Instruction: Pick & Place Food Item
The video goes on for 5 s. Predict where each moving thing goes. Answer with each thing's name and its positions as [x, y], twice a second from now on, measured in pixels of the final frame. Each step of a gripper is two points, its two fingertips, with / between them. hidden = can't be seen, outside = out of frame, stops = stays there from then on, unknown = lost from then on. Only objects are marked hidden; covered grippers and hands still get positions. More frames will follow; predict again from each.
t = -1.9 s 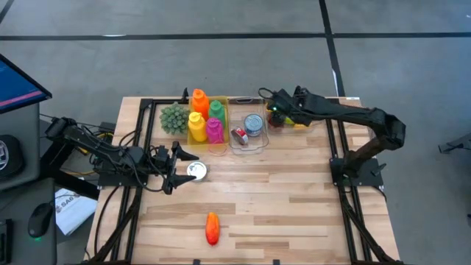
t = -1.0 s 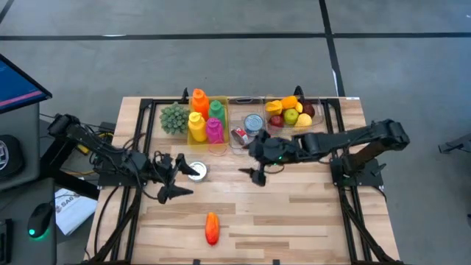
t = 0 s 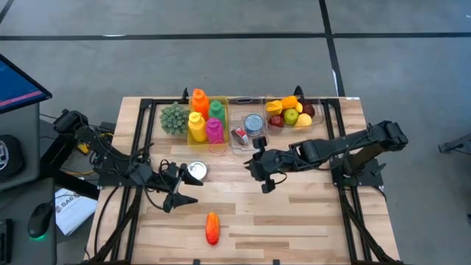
orange-red papaya: [212, 228] [212, 228] [212, 228] [212, 228] [212, 228] [212, 228] [212, 228] [213, 229] [214, 231] [215, 227] [221, 201]
robot's left gripper: [203, 185]/[198, 201] [203, 184]/[197, 200] [203, 180]/[200, 192] [218, 189]/[217, 201] [239, 209]/[240, 221] [221, 223]/[231, 230] [205, 215]/[217, 219] [206, 220]/[219, 224] [208, 228]/[221, 232] [208, 231]/[219, 236] [215, 226]/[223, 233]
robot's right gripper: [245, 167]/[245, 164] [263, 153]/[263, 153] [274, 158]/[274, 158] [283, 158]/[283, 158] stops

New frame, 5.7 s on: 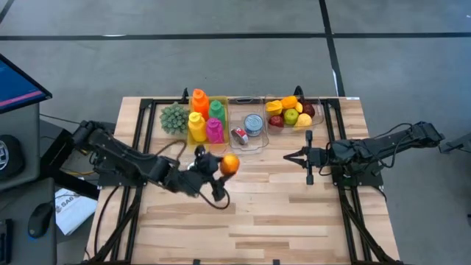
orange-red papaya: [230, 164] [233, 163] [236, 161] [238, 161] [238, 162] [237, 165] [237, 166] [237, 165] [237, 164] [240, 159] [256, 139]
robot's left gripper: [229, 160]/[235, 172] [246, 154]/[247, 168] [242, 155]/[242, 169] [241, 156]/[242, 169] [240, 158]/[241, 171] [240, 159]/[241, 172] [240, 160]/[241, 174] [240, 160]/[241, 174] [240, 157]/[241, 170] [240, 156]/[241, 174] [230, 147]/[230, 169]
robot's right gripper: [284, 158]/[284, 157] [284, 157]/[284, 156] [273, 157]/[273, 156] [255, 162]/[256, 159] [250, 170]/[251, 153] [235, 174]/[237, 155] [230, 172]/[232, 158] [230, 171]/[232, 159] [231, 170]/[232, 158] [231, 168]/[232, 157] [248, 139]/[254, 130]

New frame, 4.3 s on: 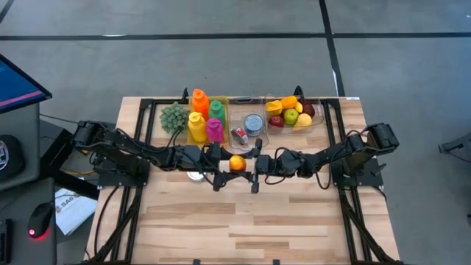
orange-red papaya: [237, 163] [244, 152] [274, 120] hidden hidden hidden [299, 120] stops
robot's left gripper: [240, 156]/[242, 171] [236, 151]/[236, 172] [226, 146]/[225, 167] [226, 146]/[225, 167] [226, 146]/[225, 167] [226, 146]/[225, 167] [226, 147]/[225, 168] [226, 150]/[226, 162] [226, 154]/[226, 157] [226, 156]/[226, 156] [214, 173]/[214, 173]
robot's right gripper: [231, 171]/[232, 159] [236, 157]/[239, 146] [266, 122]/[274, 115] [285, 102]/[294, 97] [286, 101]/[297, 96] [276, 106]/[286, 99] [261, 127]/[269, 117] [255, 141]/[255, 141] [248, 152]/[248, 152] [247, 157]/[247, 157] [247, 158]/[247, 158]

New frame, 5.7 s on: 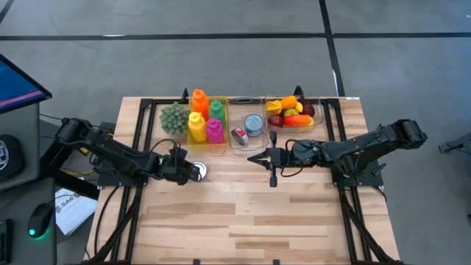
silver tin can: [197, 172] [197, 172] [197, 171] [198, 171] [196, 170] [198, 175] [202, 181] [205, 185] stops
robot's left gripper: [194, 163]/[194, 163] [188, 164]/[188, 164] [184, 166]/[188, 168] [182, 167]/[190, 169] [184, 167]/[187, 168] [187, 170]/[187, 170] [194, 178]/[194, 178] [198, 182]/[199, 182] [197, 181]/[199, 182] [198, 180]/[199, 181] [196, 176]/[196, 176]

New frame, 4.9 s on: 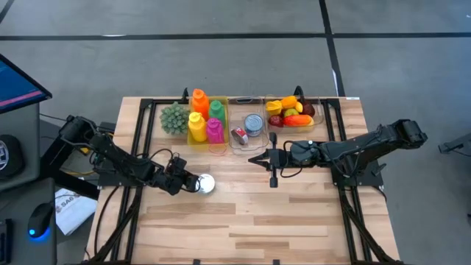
silver tin can: [205, 184] [207, 184] [208, 185] [208, 185] [208, 185] [204, 180] [200, 176] stops
robot's left gripper: [196, 177]/[197, 177] [199, 175]/[200, 175] [201, 177]/[201, 177] [200, 181]/[200, 181] [199, 181]/[199, 181] [198, 178]/[198, 178] [195, 178]/[195, 178] [199, 181]/[199, 181] [209, 181]/[209, 181] [201, 163]/[202, 170] [198, 163]/[198, 179]

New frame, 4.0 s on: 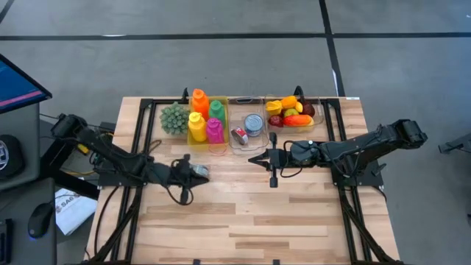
silver tin can: [199, 172] [199, 172] [199, 172] [203, 171] [208, 170] [214, 168] [224, 154] [235, 137] [242, 137] [248, 136] [247, 141]
small red can: [240, 136] [240, 136] [240, 136] [240, 136] [240, 136] [240, 136] [240, 136] [240, 136] hidden hidden [236, 121]
robot's left gripper: [209, 181]/[209, 181] [201, 163]/[202, 170] [198, 163]/[198, 179] [198, 164]/[199, 178] [201, 168]/[202, 178] [207, 170]/[208, 176] [225, 148]/[226, 154] [241, 133]/[243, 140] [255, 128]/[259, 133] stops
robot's right gripper: [248, 161]/[248, 160] [248, 161]/[248, 161] [248, 161]/[248, 160] [248, 161]/[248, 161] [248, 161]/[248, 161] [248, 162]/[248, 161] [255, 167]/[255, 167] [262, 163]/[262, 163] stops

